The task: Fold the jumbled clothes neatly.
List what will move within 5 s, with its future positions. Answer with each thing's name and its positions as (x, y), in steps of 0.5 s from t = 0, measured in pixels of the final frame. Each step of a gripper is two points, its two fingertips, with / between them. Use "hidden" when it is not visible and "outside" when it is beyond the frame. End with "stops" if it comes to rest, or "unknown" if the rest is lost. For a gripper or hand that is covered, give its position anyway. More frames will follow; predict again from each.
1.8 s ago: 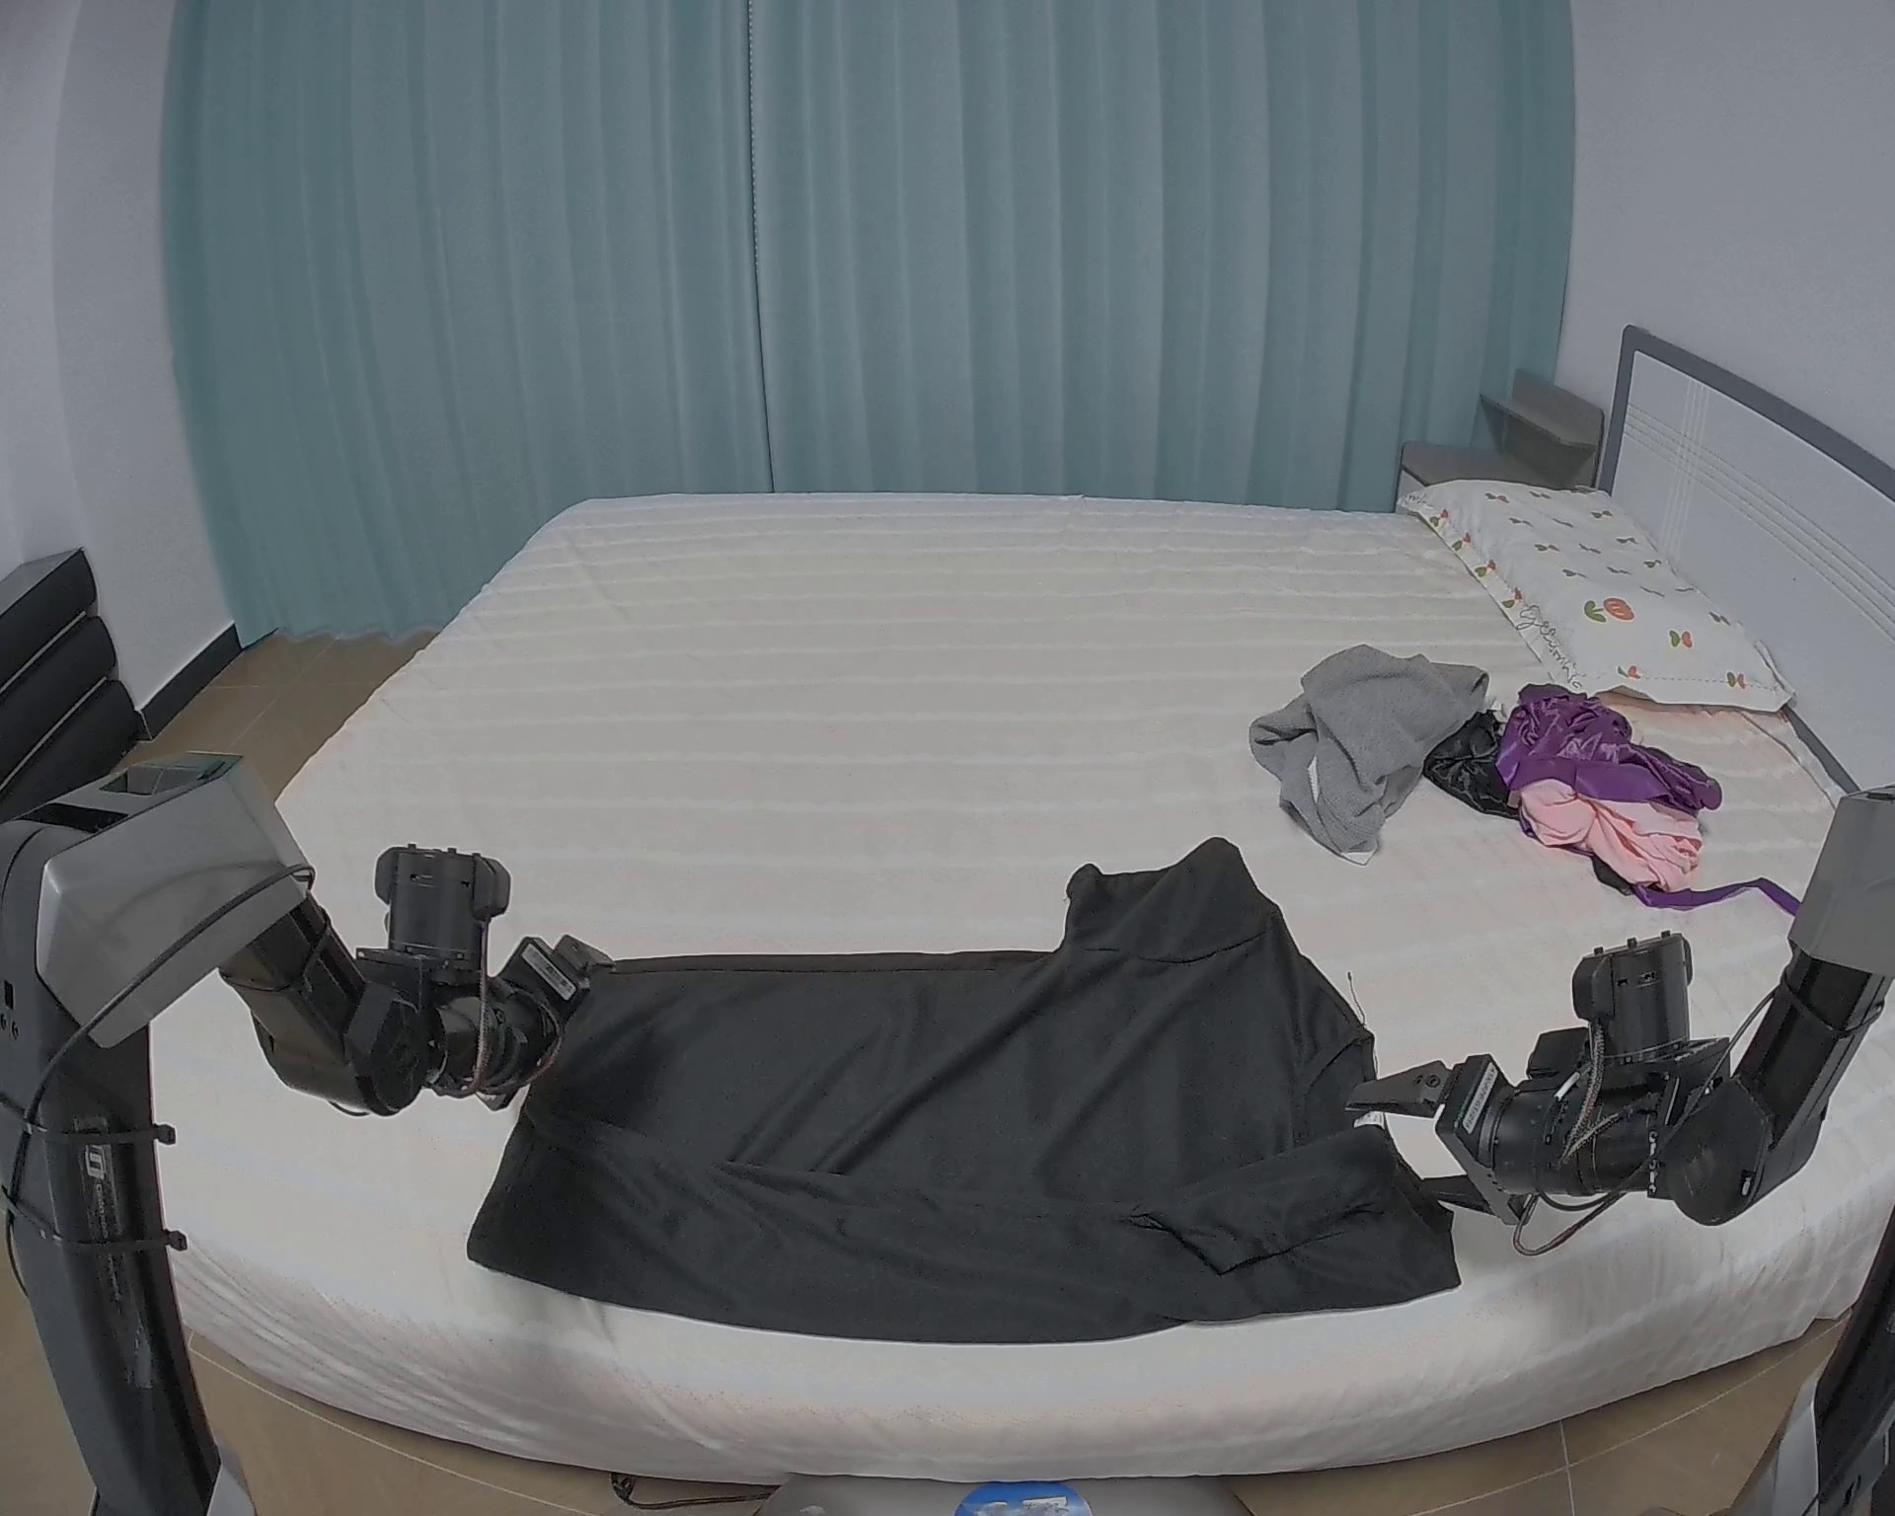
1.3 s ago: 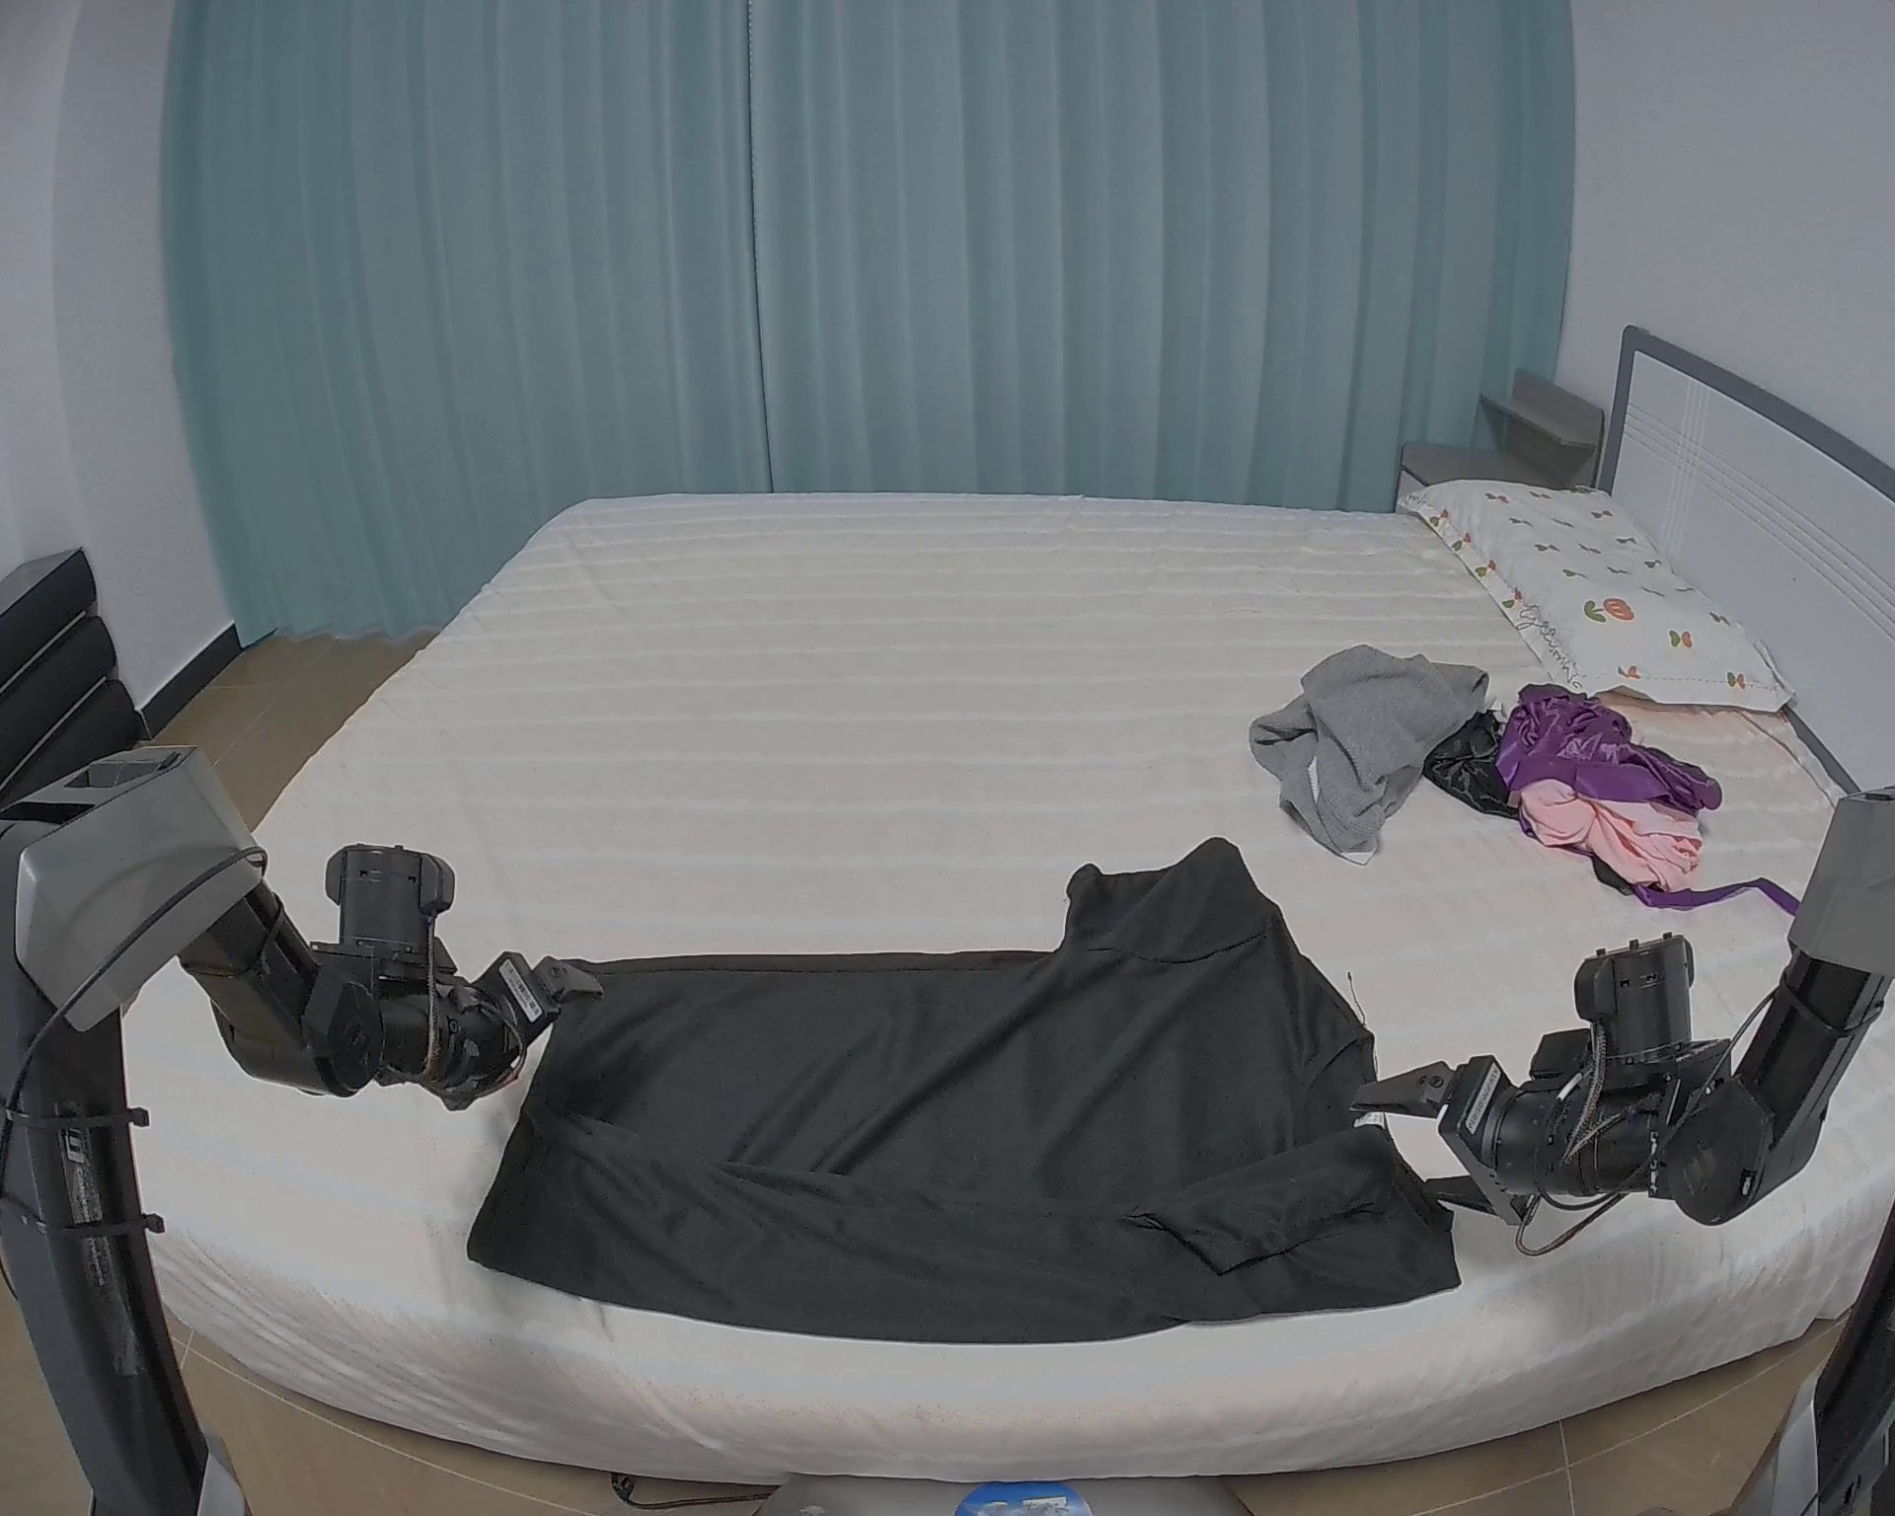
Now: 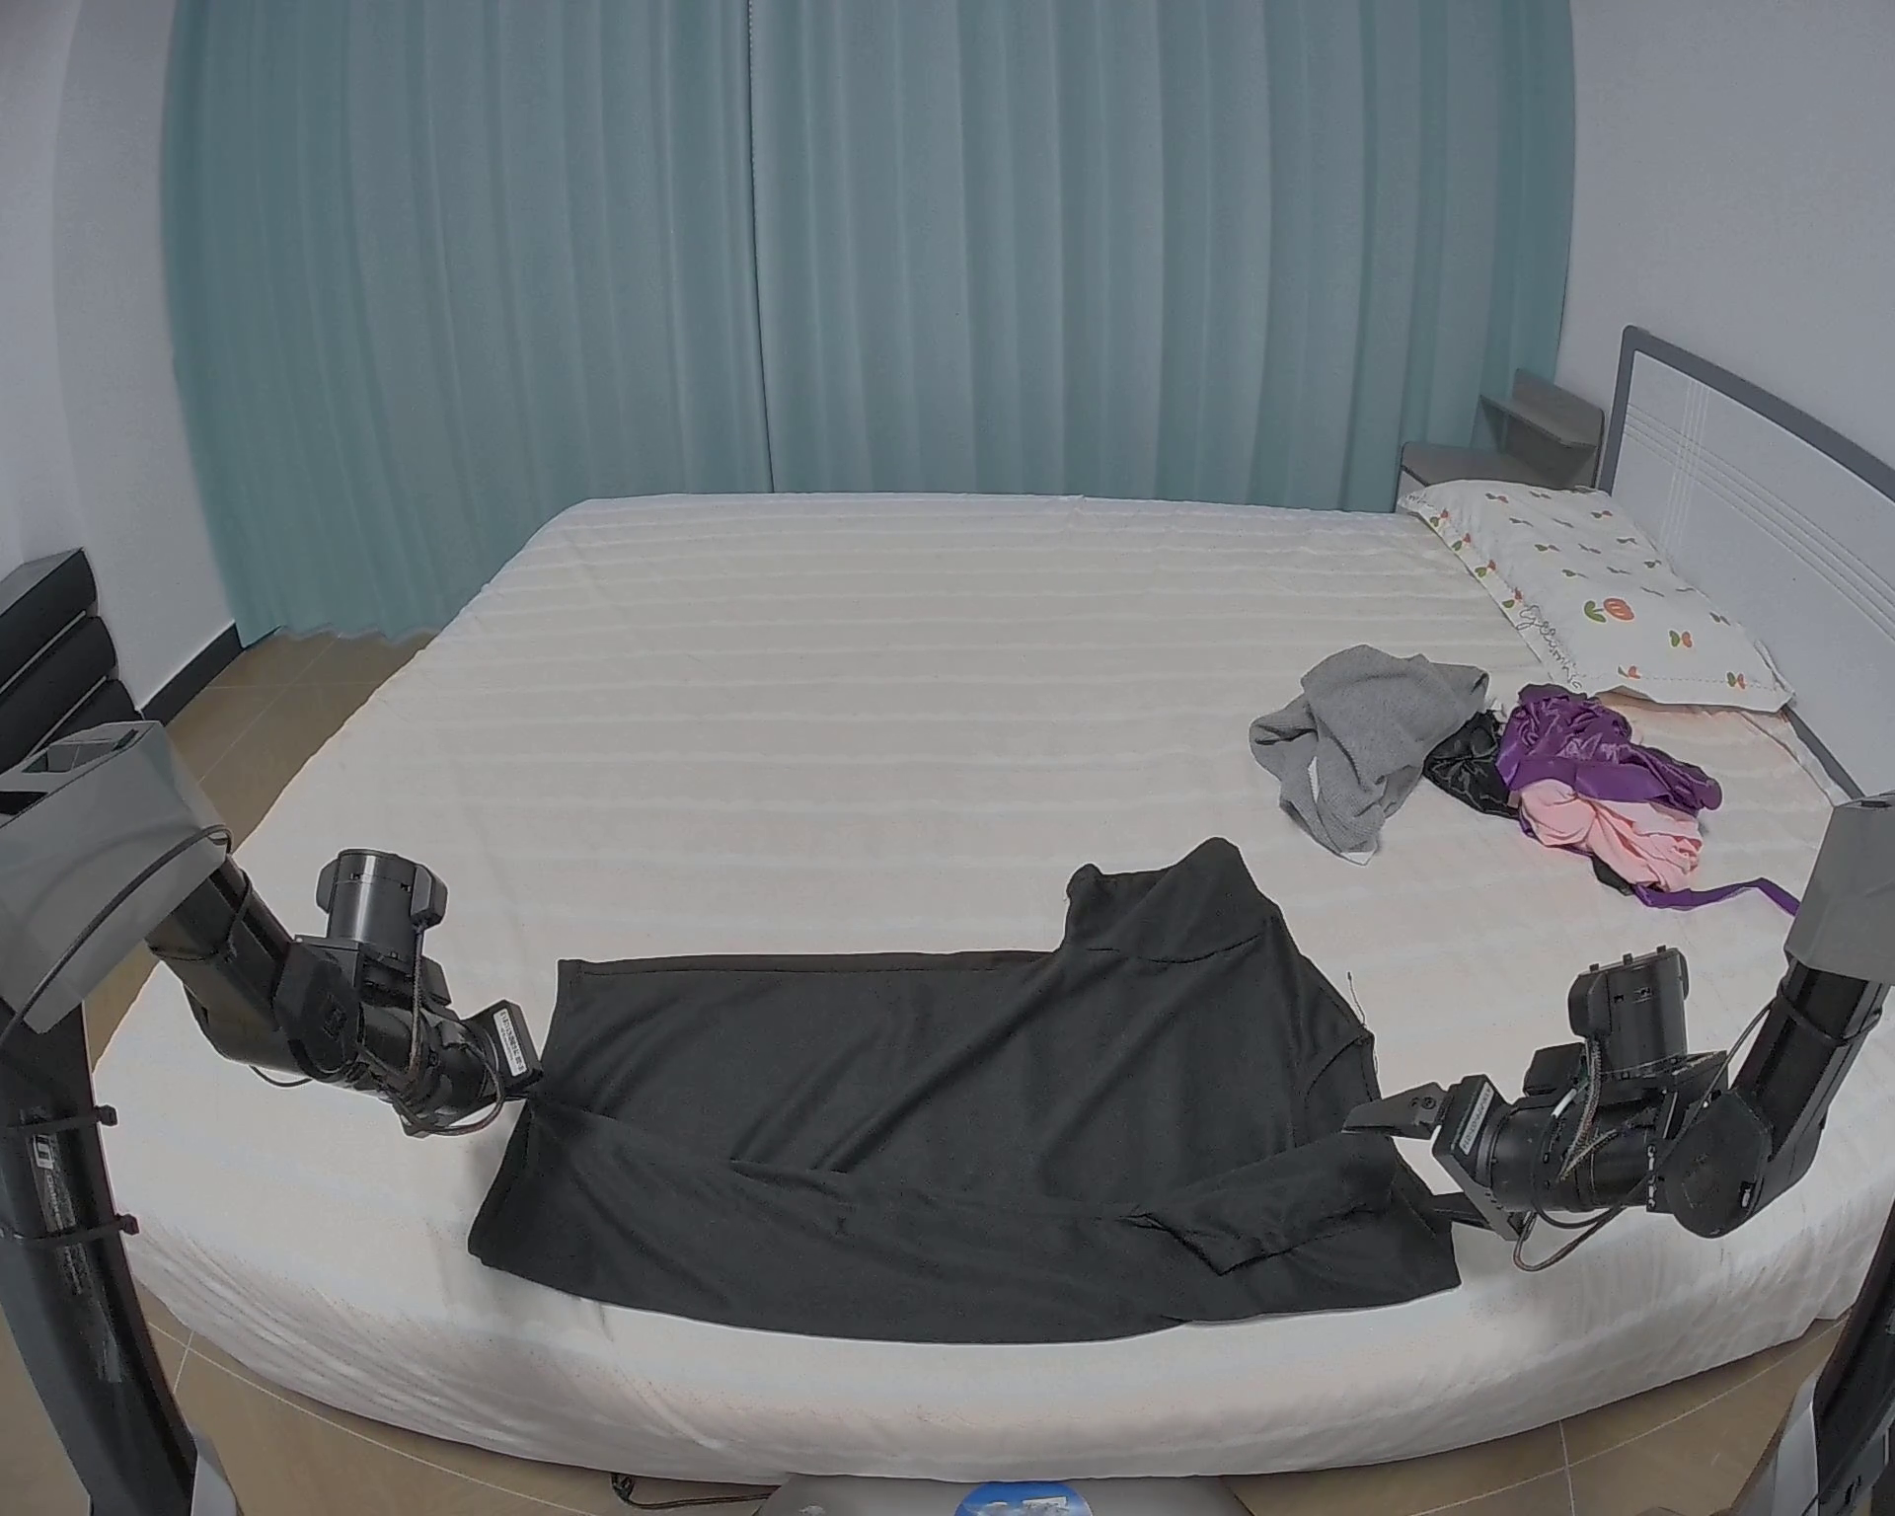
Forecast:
robot's left gripper: (530, 1093)/(536, 1090) (516, 1087)/(521, 1084) (496, 1079)/(502, 1076) stops
robot's right gripper: (1351, 1126)/(1424, 1203) (1349, 1108)/(1425, 1176) (1314, 1106)/(1400, 1155) (1352, 1159)/(1357, 1161) (1360, 1159)/(1365, 1163) (1385, 1174)/(1390, 1178) (1351, 1194)/(1446, 1242) (1320, 1137)/(1418, 1168) (1312, 1169)/(1409, 1186) (1365, 1190)/(1372, 1192) (1390, 1175)/(1394, 1176)

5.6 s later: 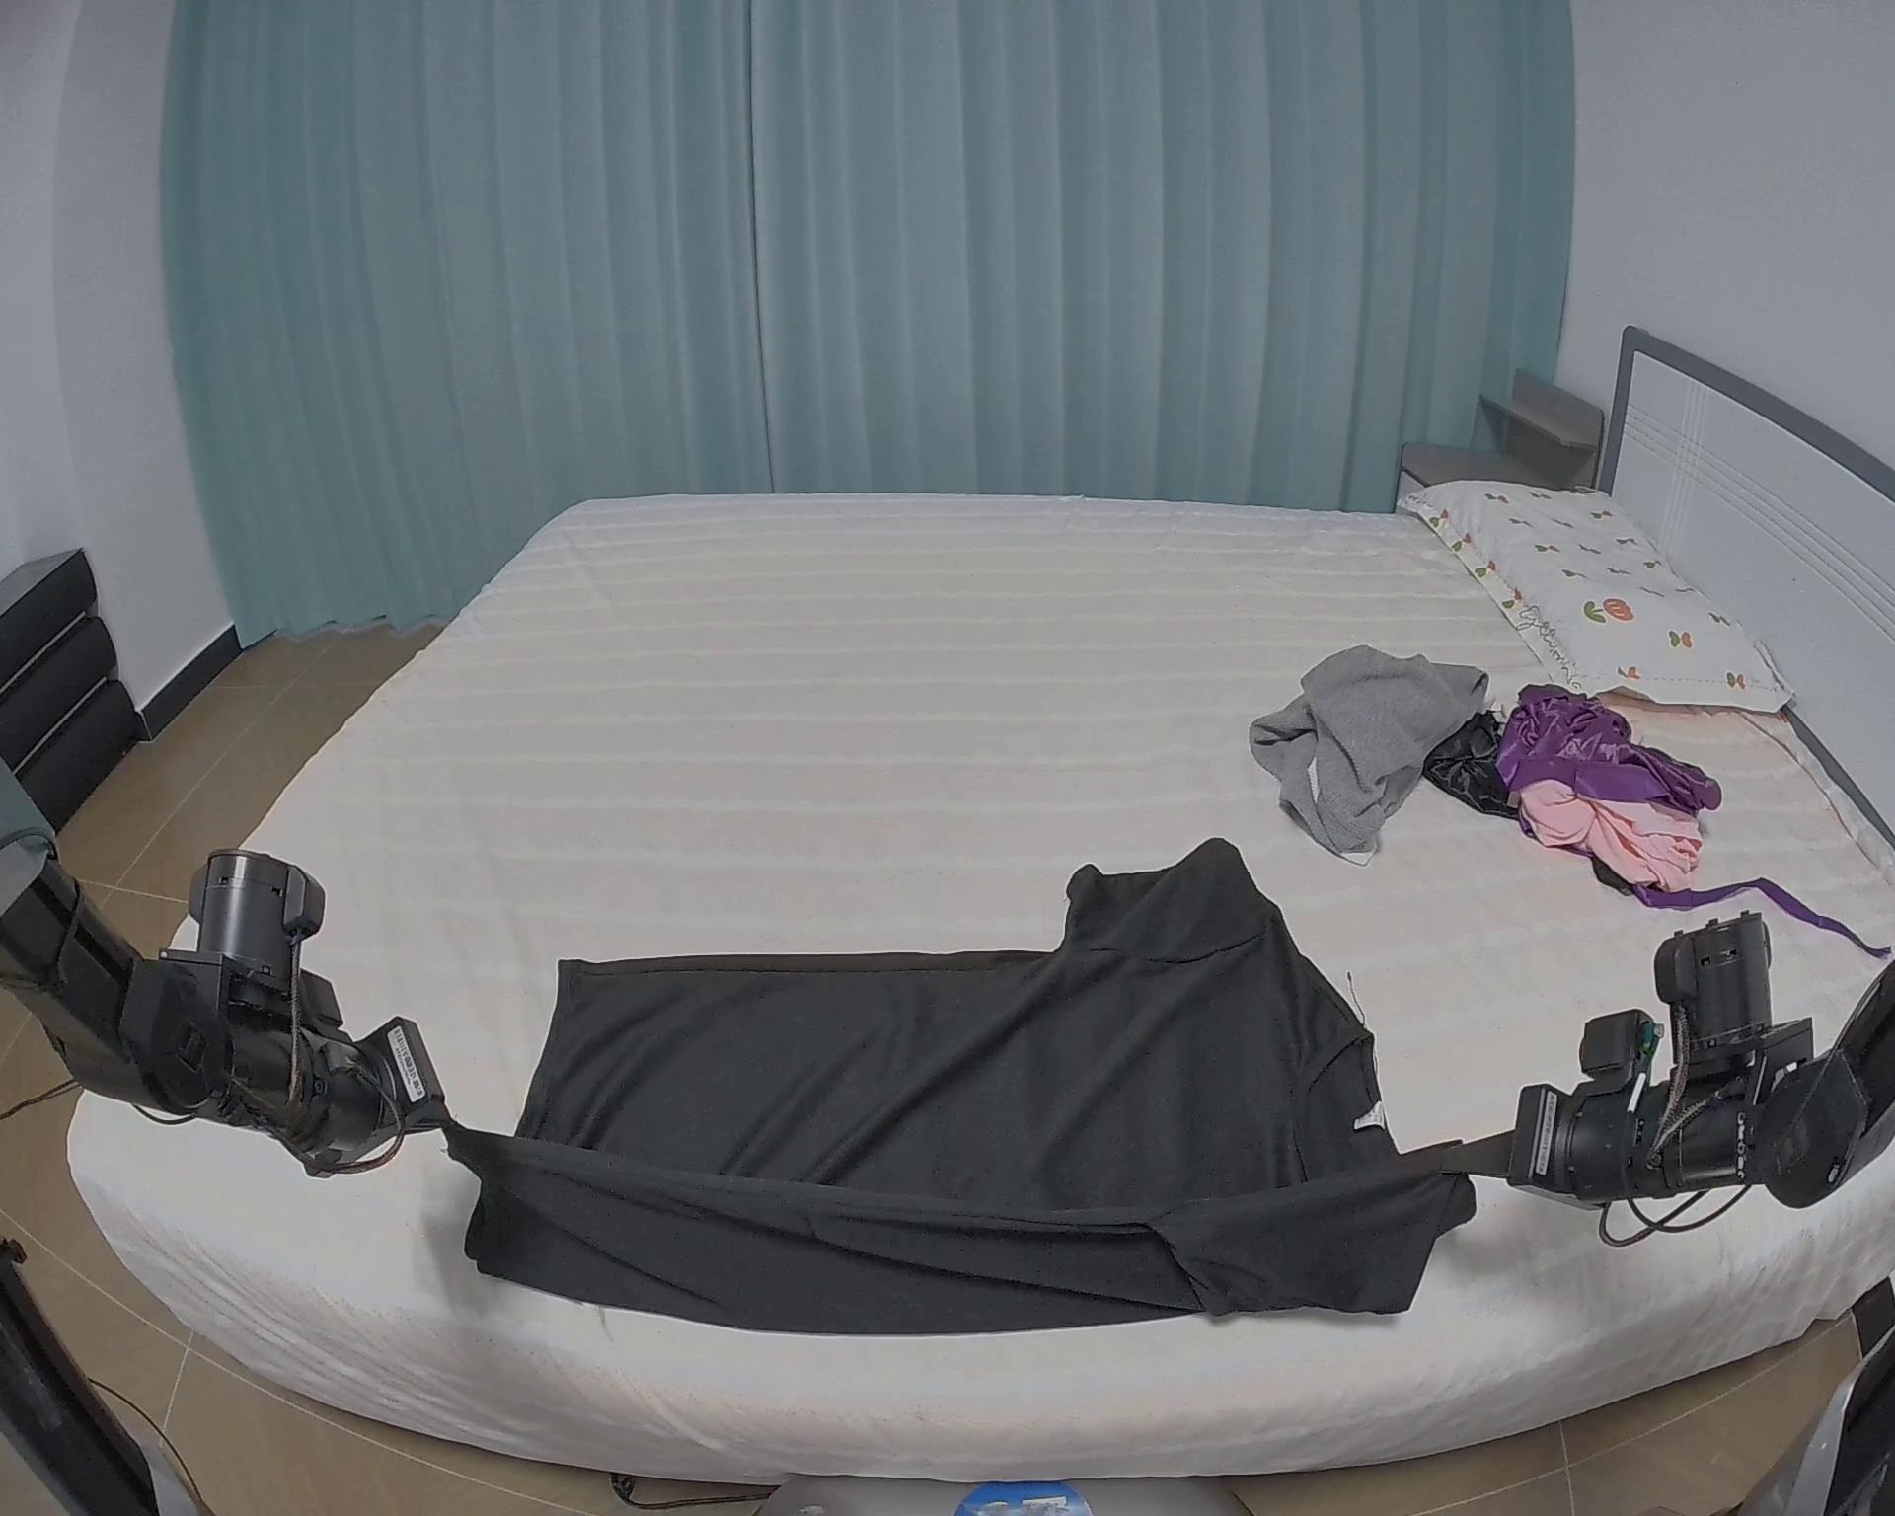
robot's left gripper: (441, 1121)/(447, 1118) (420, 1136)/(426, 1132) (411, 1106)/(416, 1102) (413, 1142)/(419, 1137) (404, 1196)/(409, 1191) (399, 1179)/(405, 1175) (429, 1144)/(434, 1140) (465, 1125)/(470, 1120) (477, 1130)/(482, 1125) (498, 1135)/(502, 1131) (509, 1138)/(515, 1134)
robot's right gripper: (1446, 1163)/(1450, 1164) (1470, 1159)/(1474, 1161) (1485, 1173)/(1489, 1176) (1491, 1211)/(1495, 1213) (1501, 1253)/(1505, 1255) (1505, 1221)/(1509, 1223) (1484, 1159)/(1488, 1162) (1459, 1135)/(1464, 1138) (1431, 1128)/(1436, 1131) (1419, 1114)/(1423, 1117) (1406, 1114)/(1414, 1119)

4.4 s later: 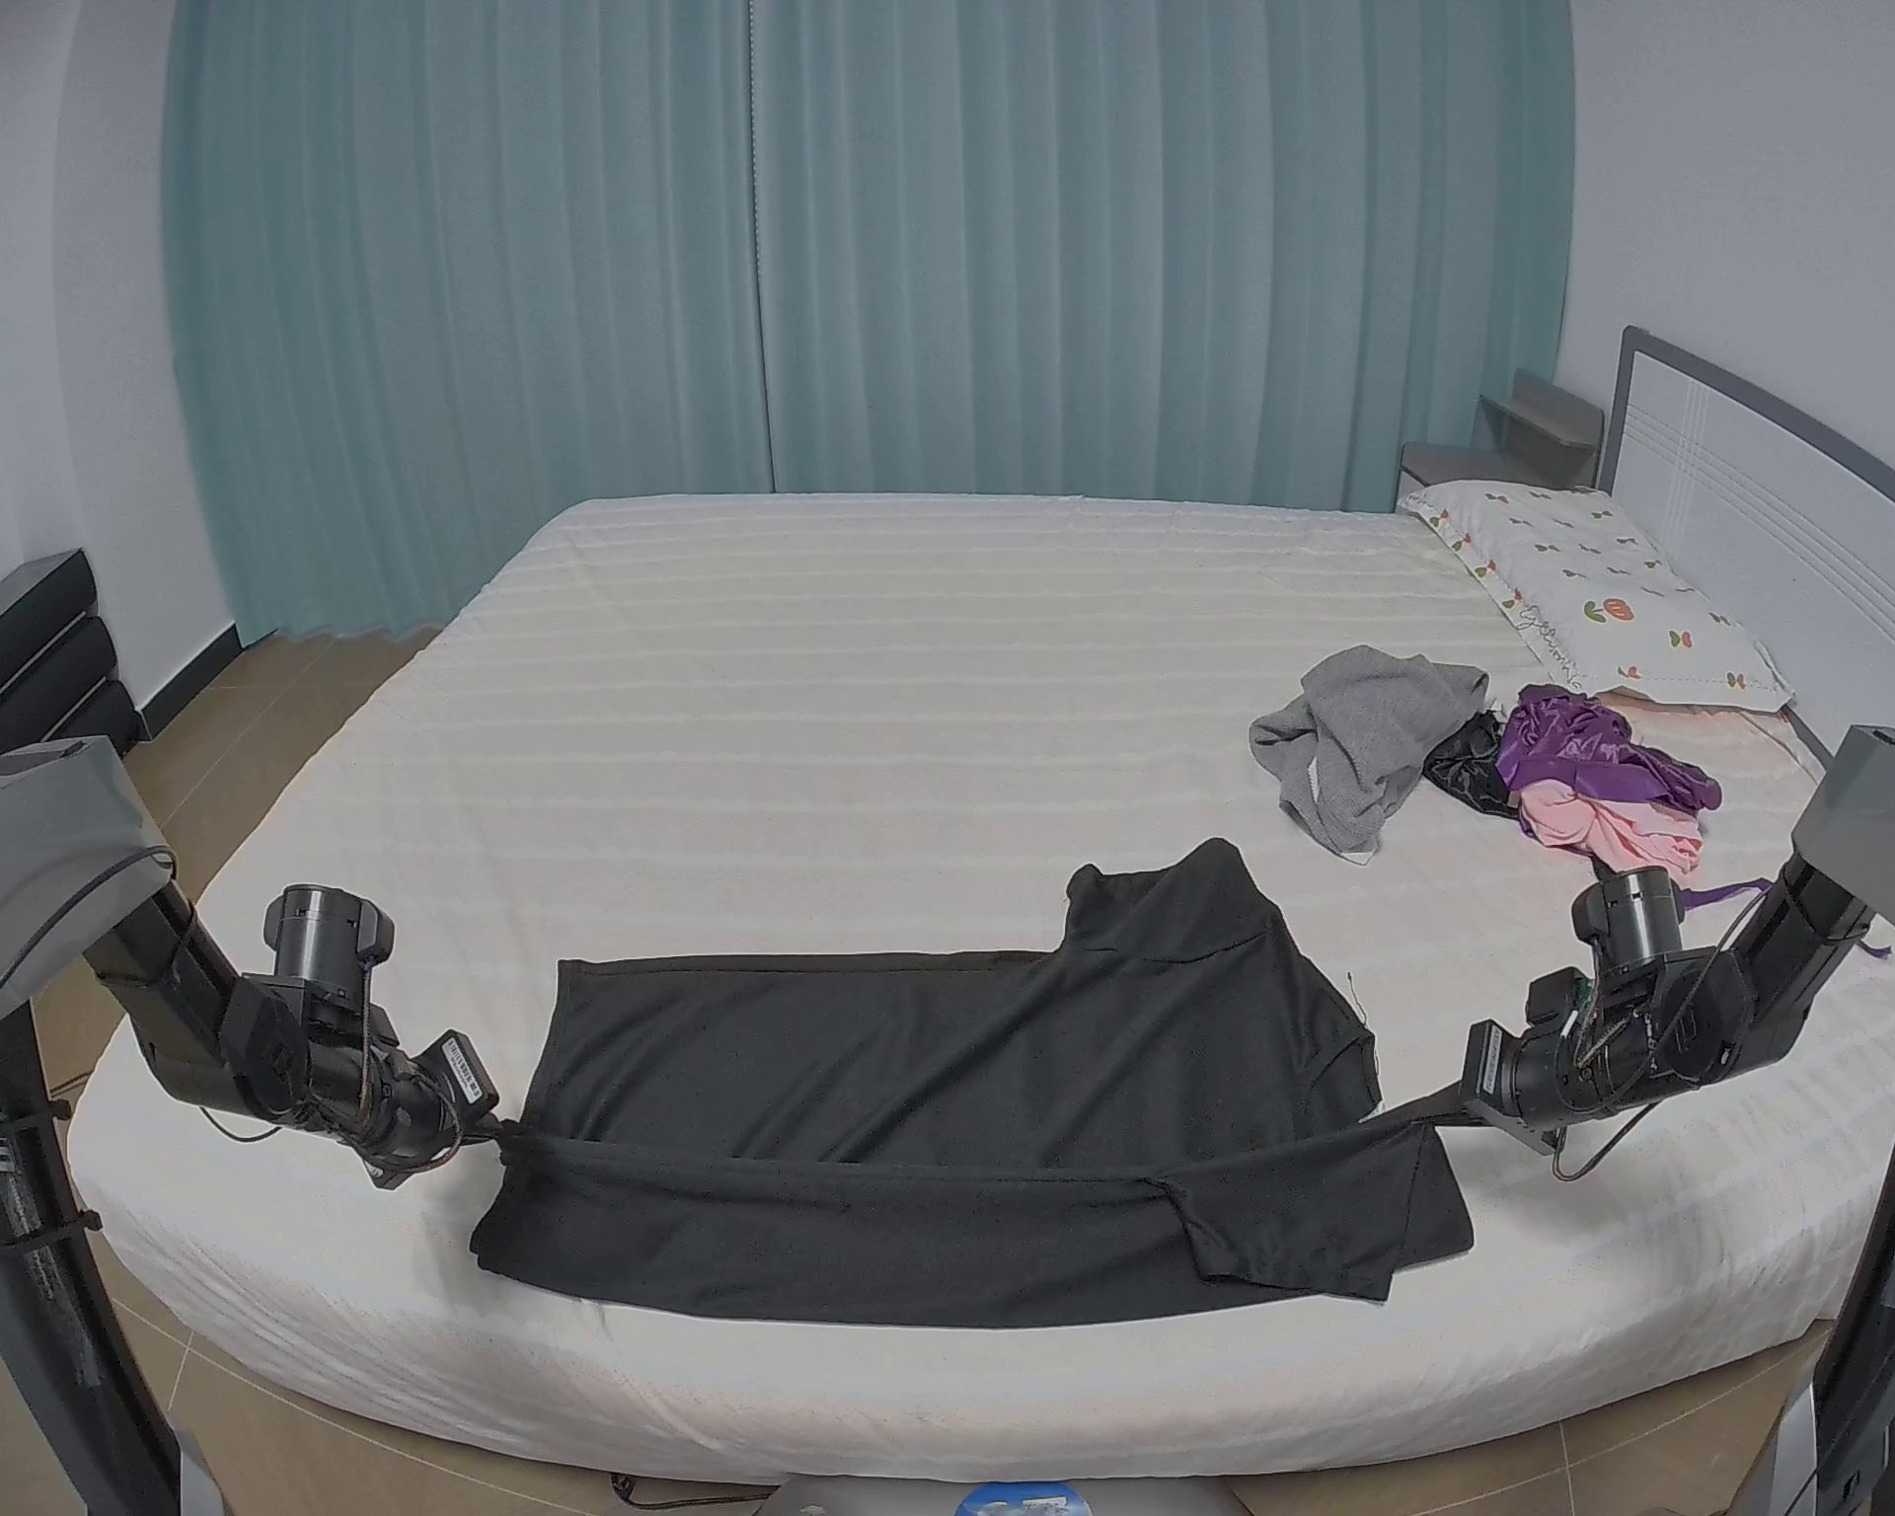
black short-sleeved shirt: (989, 1119) (989, 1119) (989, 1119) (988, 1119) (983, 1119) (964, 1134) (956, 1145) (955, 1155) stops
robot's left gripper: (492, 1133)/(497, 1129) (509, 1136)/(514, 1132) (468, 1173)/(560, 1102) (472, 1189)/(554, 1102) (470, 1207)/(552, 1118) (466, 1201)/(543, 1106) (450, 1144)/(523, 1045) (470, 1030)/(541, 940) (511, 991)/(588, 922) (538, 996)/(568, 970) (520, 964)/(525, 959)
robot's right gripper: (1418, 1117)/(1423, 1119) (1411, 1115)/(1415, 1118) (1362, 1086)/(1444, 1137) (1386, 1034)/(1451, 1124) (1386, 1062)/(1449, 1153) (1382, 1071)/(1447, 1160) (1367, 1082)/(1437, 1163) (1354, 1099)/(1427, 1177) (1345, 1112)/(1419, 1189) (1341, 1109)/(1416, 1186) (1287, 1006)/(1369, 1079)

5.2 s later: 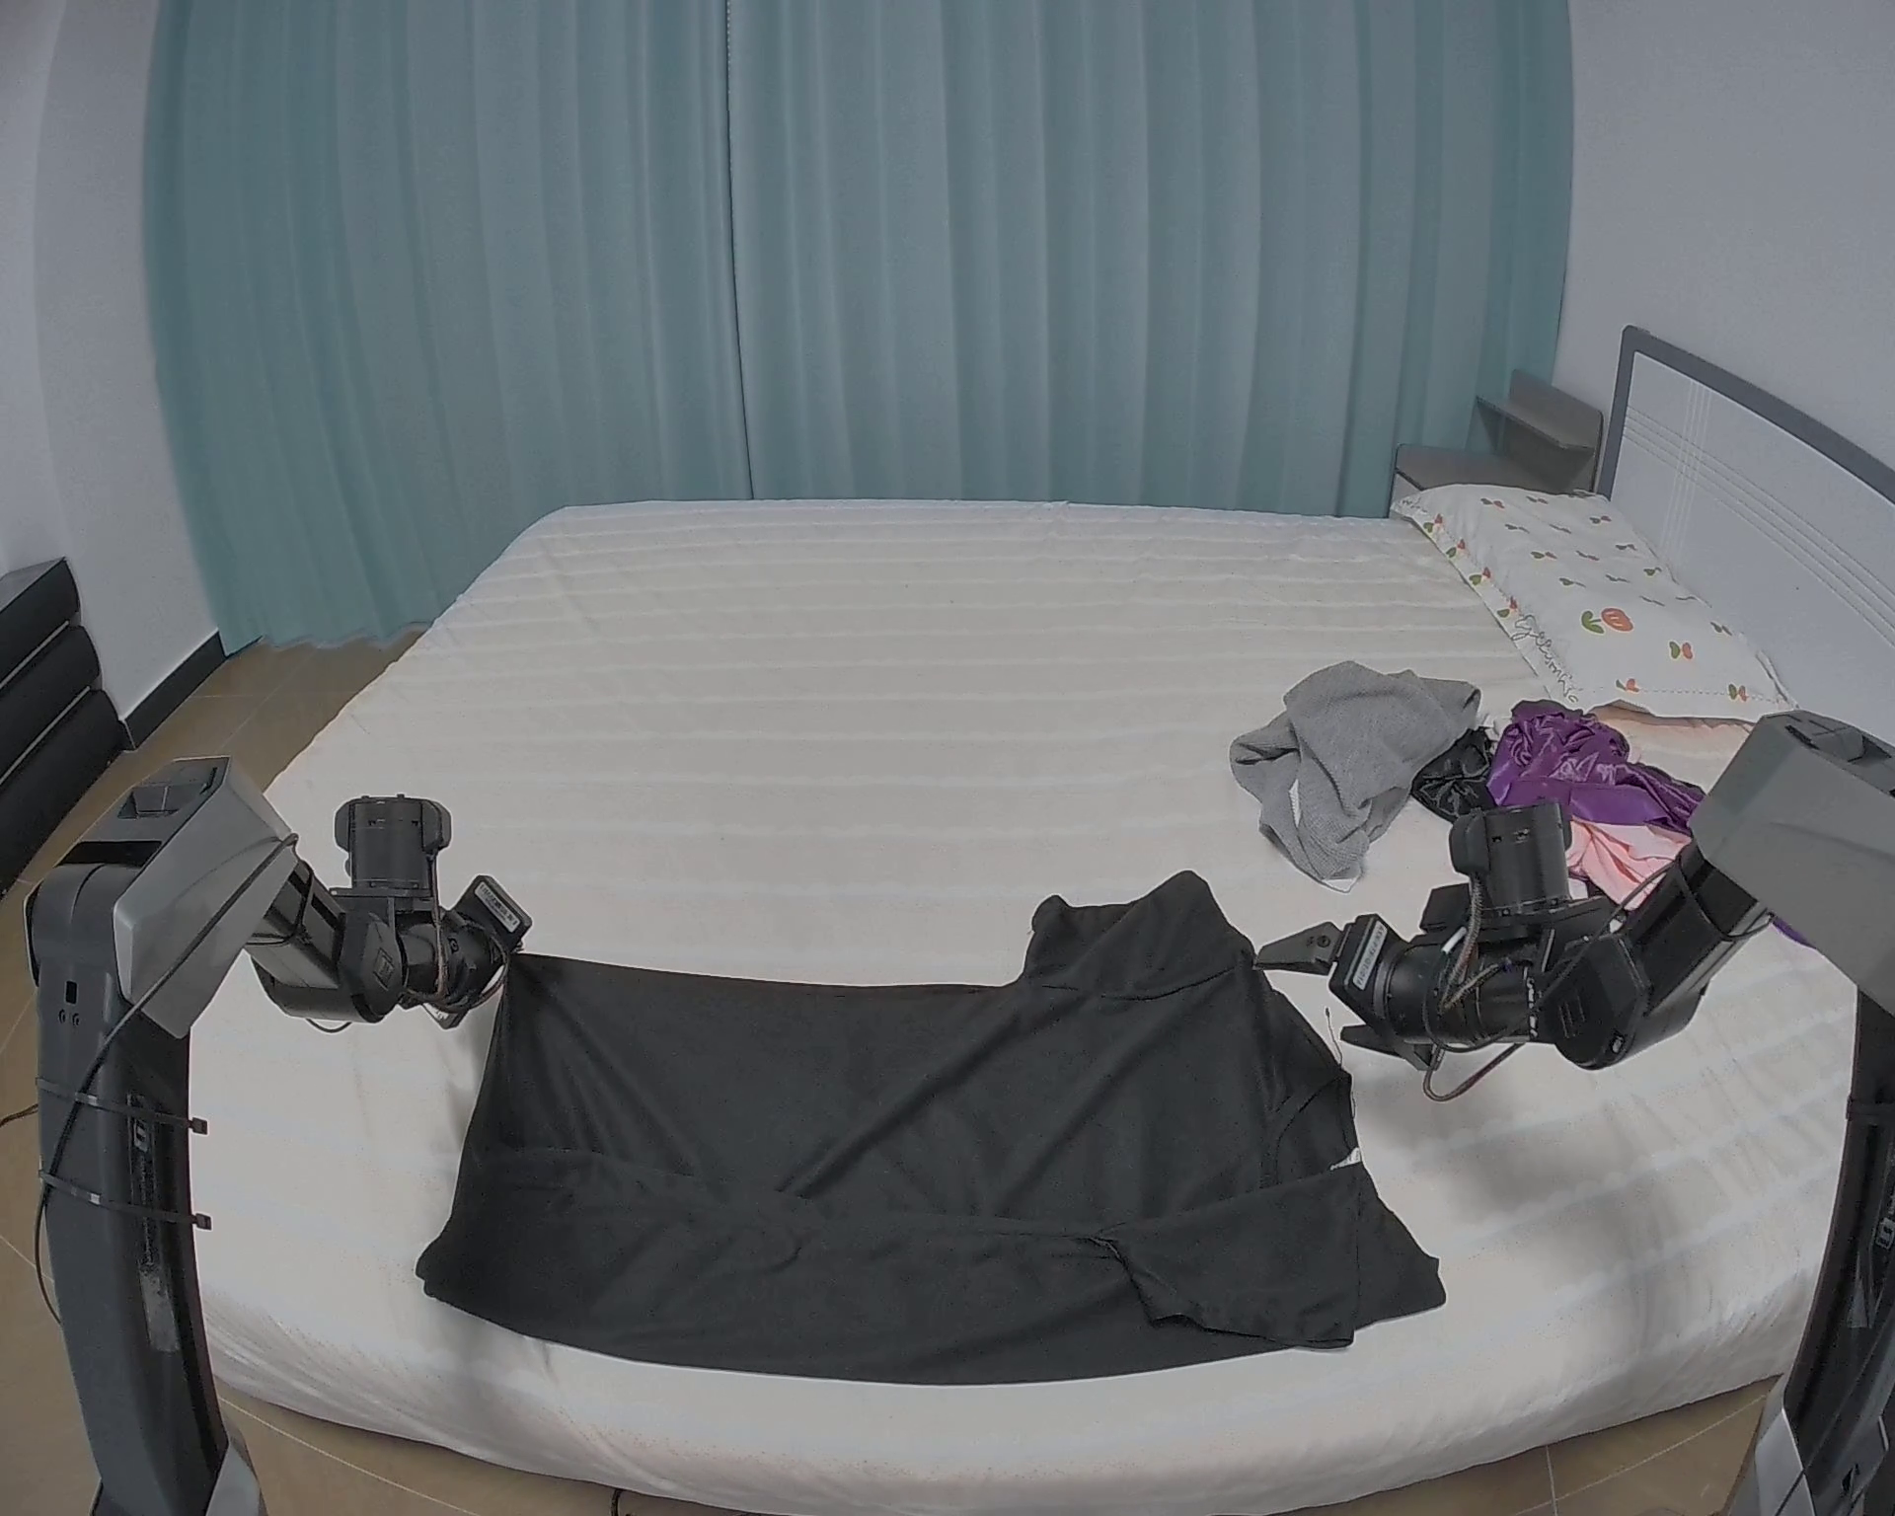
robot's left gripper: (511, 953)/(515, 947) (503, 950)/(507, 944) (503, 954)/(507, 947) (501, 946)/(505, 940) (498, 954)/(502, 948) (498, 959)/(502, 953) (499, 960)/(503, 954) (499, 962)/(504, 956) (498, 954)/(503, 948) (492, 920)/(496, 914) (489, 923)/(494, 917)
robot's right gripper: (1263, 964)/(1345, 1034) (1213, 916)/(1297, 978) (1215, 936)/(1250, 956) (1259, 966)/(1264, 968) (1277, 992)/(1282, 994) (1258, 990)/(1292, 1003) (1195, 947)/(1278, 989) (1217, 981)/(1223, 984) (1241, 926)/(1245, 929) (1274, 845)/(1278, 849) (1274, 833)/(1278, 836)

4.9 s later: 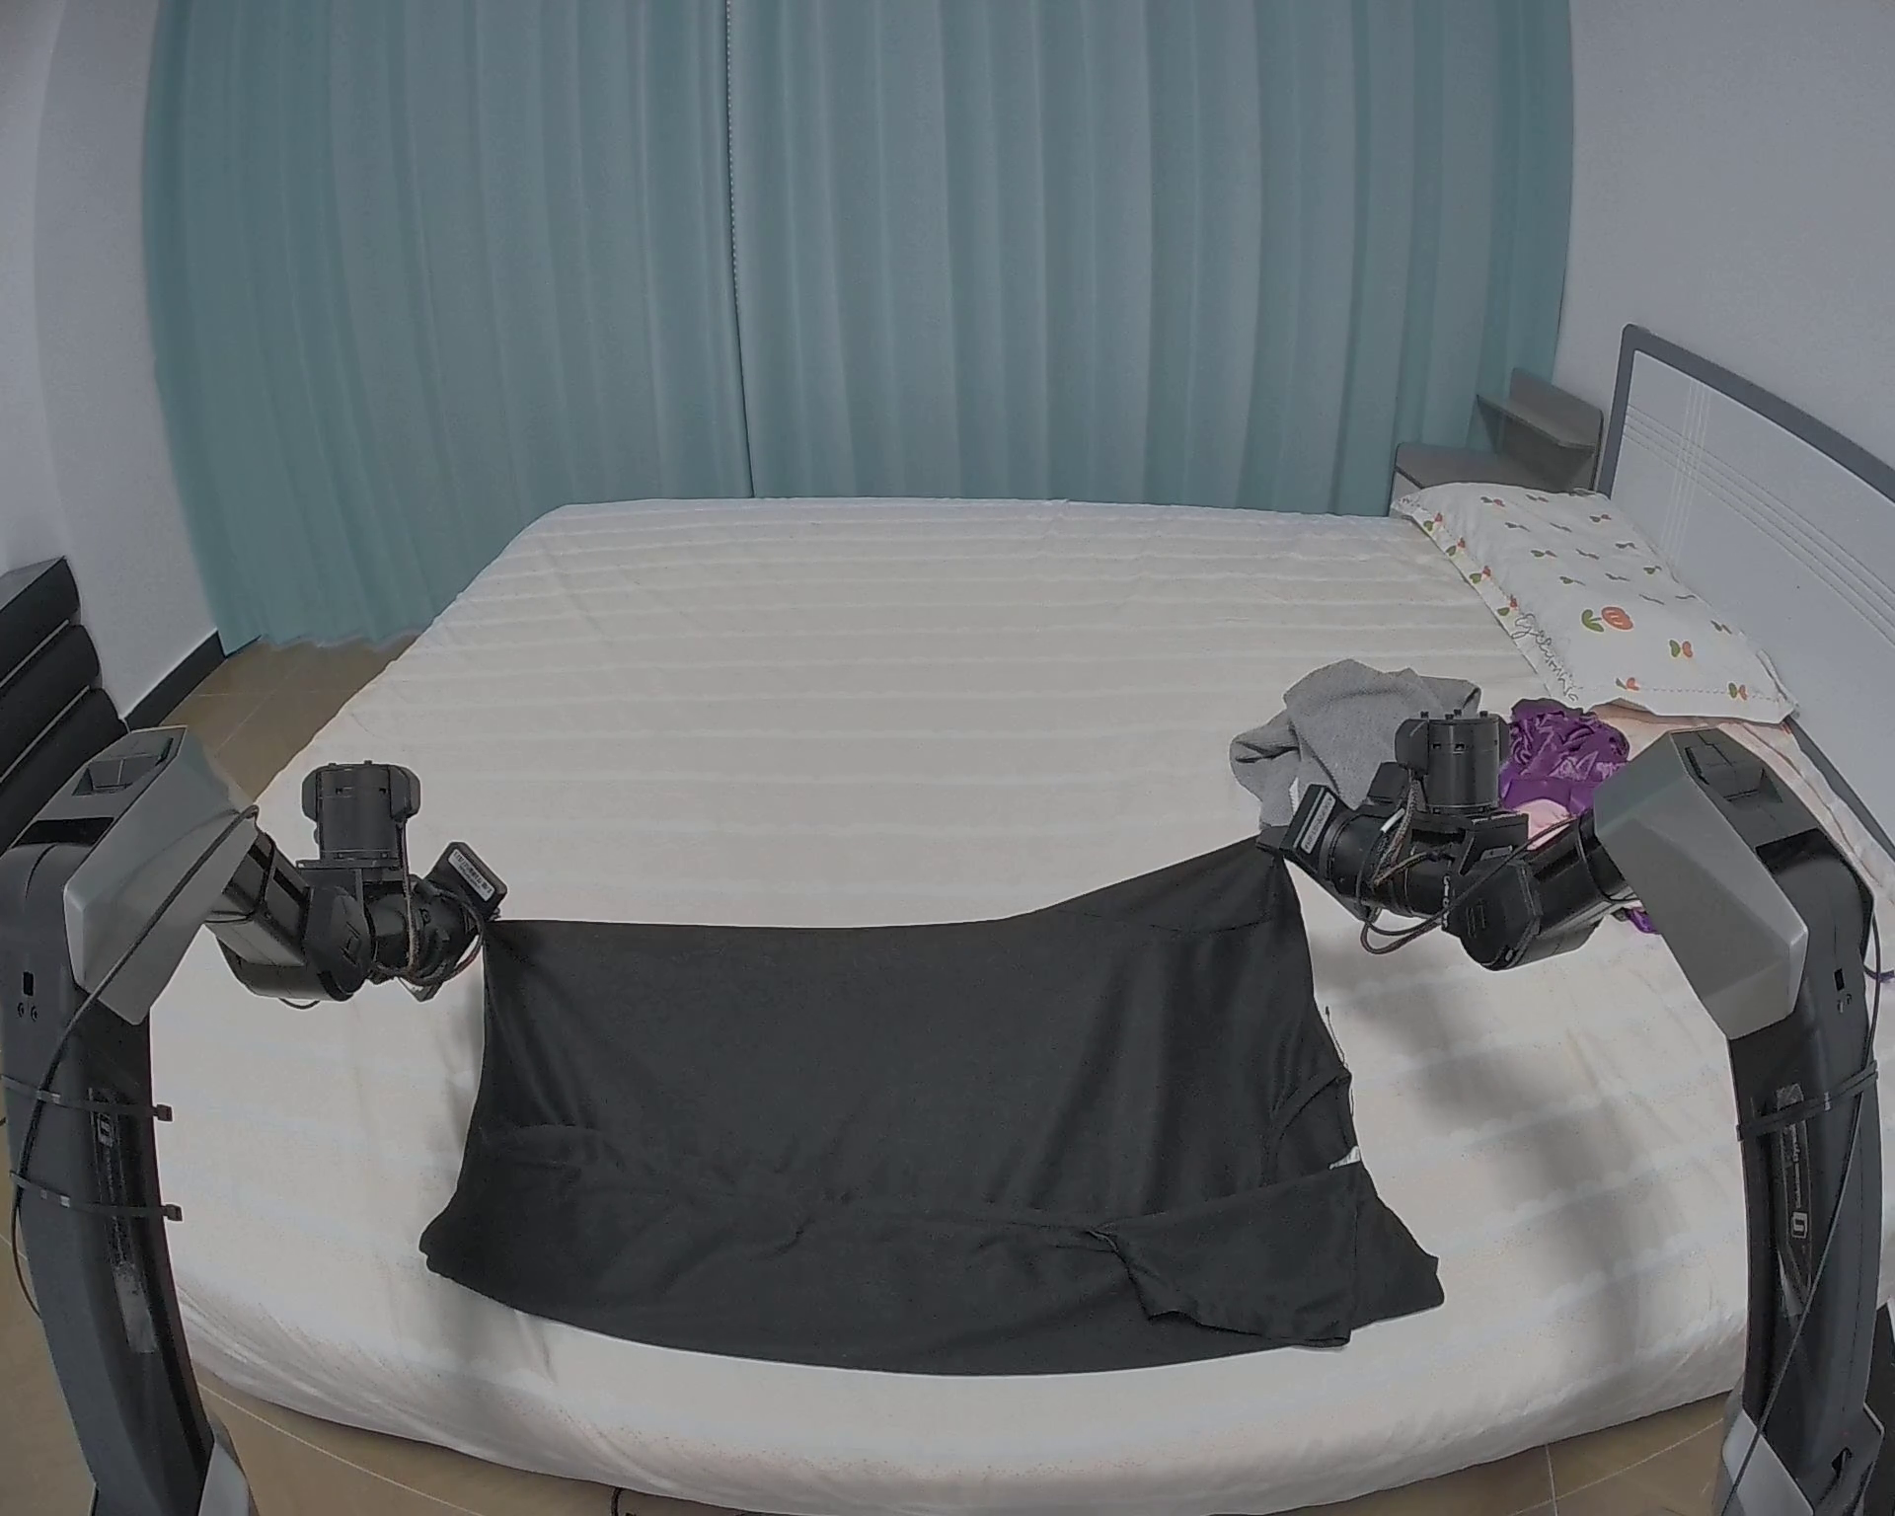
black short-sleeved shirt: (936, 1128) (936, 1131) (930, 1146) (930, 1181) (932, 1198) stops
robot's left gripper: (488, 920)/(493, 914) (488, 926)/(493, 920) (483, 947)/(488, 942) (478, 986)/(483, 980) (465, 1029)/(470, 1023) (470, 1075)/(476, 1071) (453, 1128)/(500, 1087) (437, 1075)/(519, 1001) (475, 1081)/(548, 1025) (494, 1062)/(498, 1059) (485, 1068)/(500, 1054)
robot's right gripper: (1270, 841)/(1274, 845) (1276, 851)/(1280, 854) (1291, 901)/(1294, 905) (1309, 968)/(1313, 972) (1333, 1028)/(1337, 1032) (1333, 1105)/(1337, 1107) (1306, 1142)/(1335, 1155) (1301, 1045)/(1380, 1093) (1295, 1038)/(1377, 1086) (1321, 1069)/(1328, 1073) (1328, 1061)/(1338, 1067)

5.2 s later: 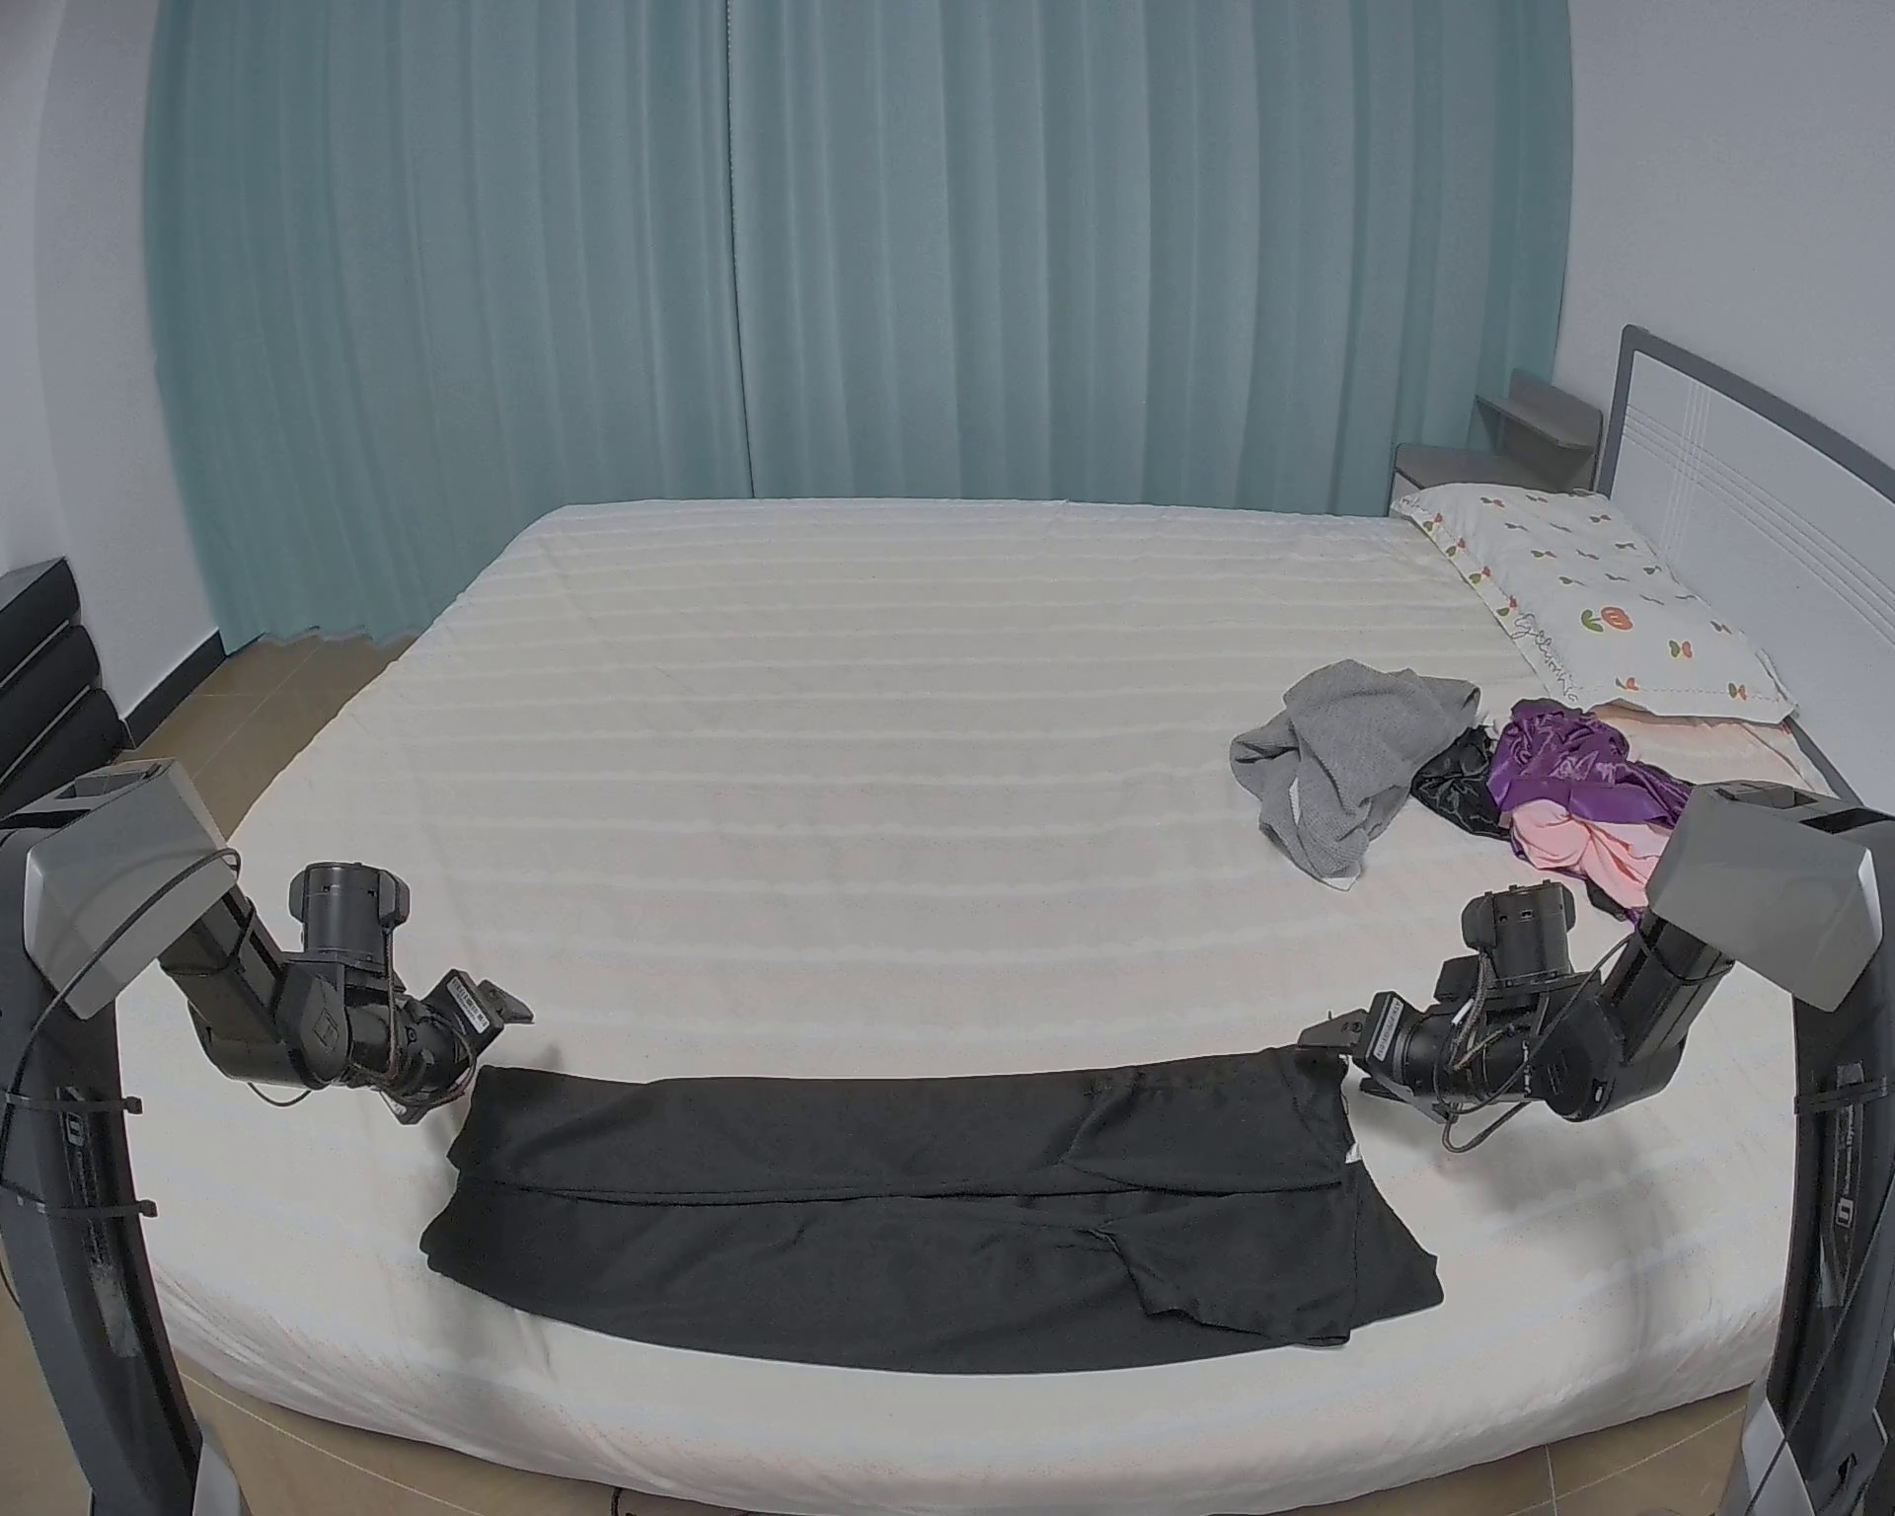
black short-sleeved shirt: (936, 1211) (936, 1211) (939, 1158) (939, 1143) (939, 1143) (938, 1143) (936, 1143) (936, 1140) (939, 1143) (943, 1164) (944, 1176)
robot's left gripper: (460, 1089)/(525, 1020) (429, 1119)/(499, 1033) (421, 1185)/(492, 1100) (435, 1197)/(515, 1120) (473, 1178)/(487, 1167) (461, 1177)/(466, 1173) (460, 1177)/(464, 1173) (448, 1168)/(452, 1164) (437, 1178)/(442, 1175) (434, 1214)/(440, 1211) (401, 1248)/(490, 1210)
robot's right gripper: (1307, 1043)/(1365, 1083) (1344, 1044)/(1413, 1122) (1368, 1097)/(1435, 1182) (1356, 1117)/(1426, 1199) (1347, 1165)/(1431, 1237) (1322, 1203)/(1412, 1268) (1303, 1199)/(1373, 1244) (1353, 1214)/(1358, 1218) (1379, 1225)/(1384, 1228) (1381, 1261)/(1387, 1264) (1328, 1267)/(1428, 1304)

